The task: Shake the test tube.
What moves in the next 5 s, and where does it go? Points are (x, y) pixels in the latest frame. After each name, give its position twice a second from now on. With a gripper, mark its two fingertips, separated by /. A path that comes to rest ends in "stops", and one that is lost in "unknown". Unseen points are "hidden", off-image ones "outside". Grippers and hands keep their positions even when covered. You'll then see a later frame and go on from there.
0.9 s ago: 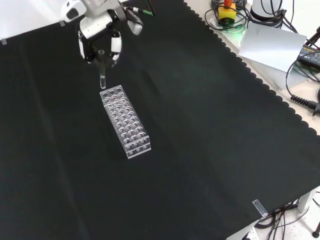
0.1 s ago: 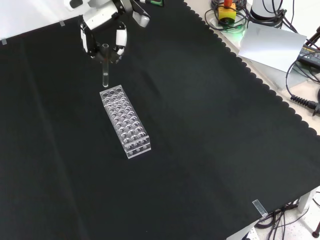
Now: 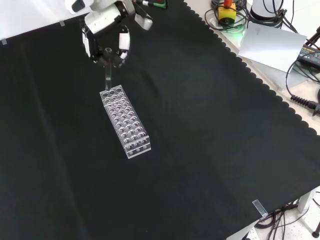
clear glass test tube: (108, 70) (122, 84) (113, 68) (98, 34) (98, 34) (106, 57) (121, 80) (112, 62) (100, 30) (100, 39) (110, 61)
robot gripper: (105, 64)/(112, 65) (119, 79)/(126, 80) (110, 62)/(117, 63) (95, 29)/(102, 30) (95, 29)/(101, 30) (103, 52)/(109, 53) (118, 75)/(124, 76) (109, 57)/(116, 58) (97, 26)/(104, 27) (97, 34)/(104, 35) (107, 56)/(114, 57)

